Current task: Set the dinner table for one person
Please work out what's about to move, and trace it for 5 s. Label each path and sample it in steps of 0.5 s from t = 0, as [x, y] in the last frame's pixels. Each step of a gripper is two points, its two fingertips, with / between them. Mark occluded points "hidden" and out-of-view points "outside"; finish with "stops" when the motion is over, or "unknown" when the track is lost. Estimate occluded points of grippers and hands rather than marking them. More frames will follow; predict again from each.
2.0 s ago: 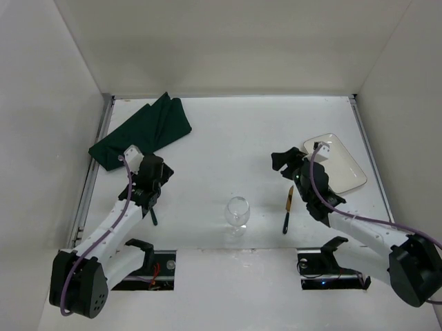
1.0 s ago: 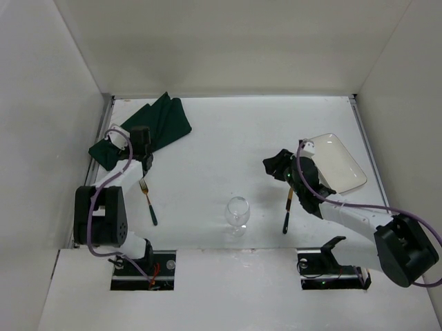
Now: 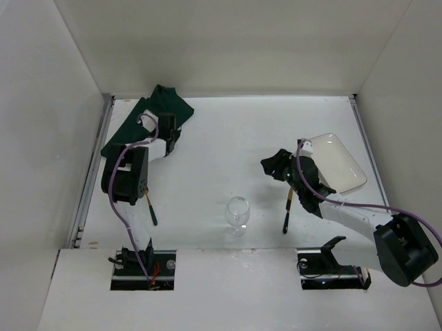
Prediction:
dark green cloth placemat: [147, 123] [173, 126] [212, 128] [217, 136] [217, 136] [217, 136] [220, 137] [217, 153] [221, 160] [225, 163] [224, 164]
robot's left gripper: [174, 135]/[175, 134] [225, 138]/[227, 136] [266, 153]/[268, 152] [246, 141]/[252, 137] [177, 177]/[184, 170] [168, 177]/[174, 169] [172, 168]/[173, 166] [167, 186]/[168, 185] [171, 194]/[173, 192] [171, 197]/[173, 195] [162, 200]/[169, 193]
robot's right gripper: [262, 160]/[271, 163] [263, 161]/[271, 163] [272, 156]/[283, 161] [275, 163]/[282, 167] [271, 163]/[280, 171] [272, 163]/[273, 164] [275, 166]/[275, 166] [275, 181]/[275, 181] [281, 188]/[281, 188] [283, 198]/[283, 198] [282, 192]/[290, 198]

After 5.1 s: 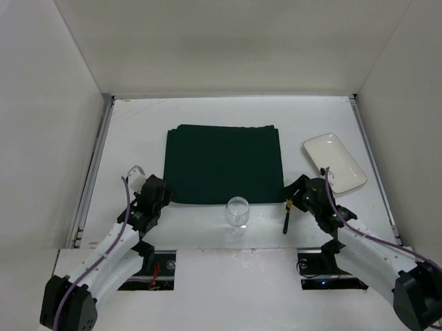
white rectangular plate: [335, 163] [335, 163] [335, 163] [336, 162] [339, 158] [329, 156] [320, 156] [319, 155] [319, 156] [319, 160] [301, 153]
robot's left gripper: [162, 194]/[169, 187] [167, 188]/[172, 183] [163, 190]/[170, 184] [187, 178]/[195, 174] stops
robot's right gripper: [282, 189]/[291, 196] [289, 176]/[291, 177] [306, 164]/[313, 174] [323, 170]/[324, 179] [340, 174]/[339, 184] [340, 173]/[340, 173] [335, 172]/[335, 172] [334, 161]/[333, 172] [331, 167]/[331, 168] [332, 172]/[332, 172] [319, 161]/[319, 162]

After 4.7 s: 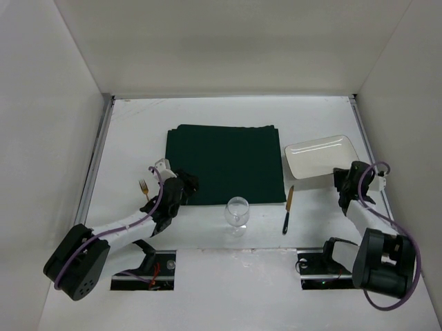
white rectangular plate: [322, 157] [284, 151] [246, 152] [230, 155] [228, 158] [228, 158] [227, 158] [227, 158] [224, 161] [220, 163] [218, 165]
robot's left gripper: [187, 182]/[196, 177] [189, 178]/[198, 173] [196, 174]/[205, 169] [202, 171]/[210, 167] [199, 170]/[205, 167] [191, 172]/[197, 168] [193, 170]/[199, 167] [196, 166]/[199, 165] [192, 165]/[194, 163] [188, 152]/[190, 151] [180, 162]/[185, 158]
robot's right gripper: [335, 169]/[335, 169] [296, 159]/[296, 160] [253, 156]/[253, 156] [245, 162]/[245, 164] [249, 162]/[251, 172] [259, 151]/[265, 156] [258, 155]/[263, 158] [260, 153]/[260, 154] [257, 164]/[257, 164] [250, 174]/[251, 174] [249, 174]/[254, 176]

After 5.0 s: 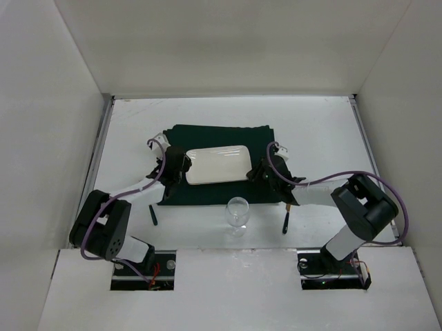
clear wine glass: [237, 215] [237, 215] [237, 215] [237, 215] [237, 215] [236, 212] [236, 211] [248, 181] [259, 139] [264, 126] [264, 125]
robot's left gripper: [181, 161]/[186, 157] [156, 176]/[163, 171] [151, 190]/[157, 185] [158, 188]/[163, 184] [159, 178]/[165, 173] [165, 176]/[172, 171] [165, 174]/[172, 168] [167, 173]/[174, 167] [169, 174]/[175, 169] stops
robot's right gripper: [248, 174]/[254, 176] [254, 168]/[263, 172] [263, 180]/[266, 180] [245, 199]/[256, 192] [238, 198]/[246, 192] [240, 195]/[243, 193] [244, 194]/[244, 194] [256, 168]/[256, 168] [276, 120]/[276, 120] [280, 116]/[280, 116] [278, 110]/[278, 110]

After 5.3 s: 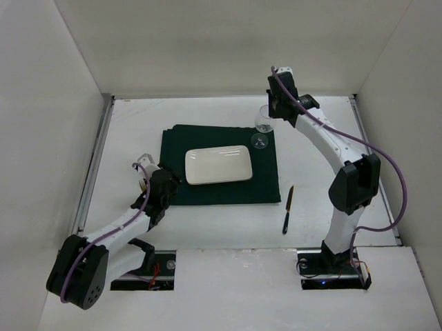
gold knife with dark handle: [288, 210] [288, 210] [288, 210] [288, 210] [287, 209] [285, 208] [275, 196] [263, 176] [262, 172] stops
robot's left gripper: [170, 176]/[176, 171] [170, 176]/[176, 171] [170, 176]/[177, 171] [174, 176]/[181, 171] [172, 175]/[178, 170] [169, 175]/[175, 170] [170, 176]/[175, 171] [169, 177]/[175, 171] [169, 177]/[175, 172] [169, 176]/[175, 171] [158, 180]/[166, 173]
robot's right gripper: [277, 111]/[277, 111] [274, 107]/[279, 107] [296, 132]/[300, 133] [290, 204]/[295, 206] [285, 216]/[290, 218] [281, 220]/[284, 221] [285, 211]/[286, 211] [263, 183]/[264, 183] [263, 180]/[264, 180] [262, 181]/[265, 181] [260, 161]/[272, 162]

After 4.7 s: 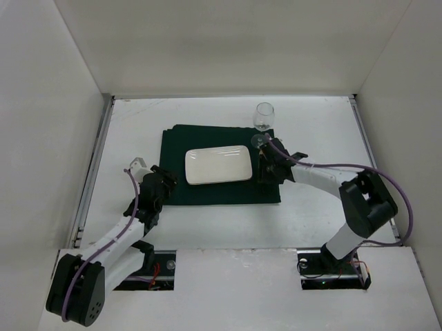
gold fork with dark handle: [148, 202] [148, 202] [148, 202] [148, 202] [148, 203] [148, 201] [164, 177] [172, 169] stops
robot's left gripper: [167, 178]/[173, 172] [152, 191]/[161, 183] [147, 212]/[155, 204] [148, 215]/[154, 209] [151, 213]/[155, 210] [153, 213]/[156, 210] [157, 187]/[161, 185] [172, 176]/[176, 176] [172, 178]/[177, 178] [168, 175]/[176, 175] [147, 171]/[158, 164]
robot's right gripper: [259, 181]/[269, 181] [260, 167]/[263, 167] [256, 171]/[261, 171] [254, 171]/[260, 171] [259, 168]/[264, 168] [260, 167]/[265, 168] [260, 168]/[265, 168] [259, 169]/[265, 170] [260, 169]/[265, 169] [261, 168]/[266, 169] [279, 165]/[286, 168]

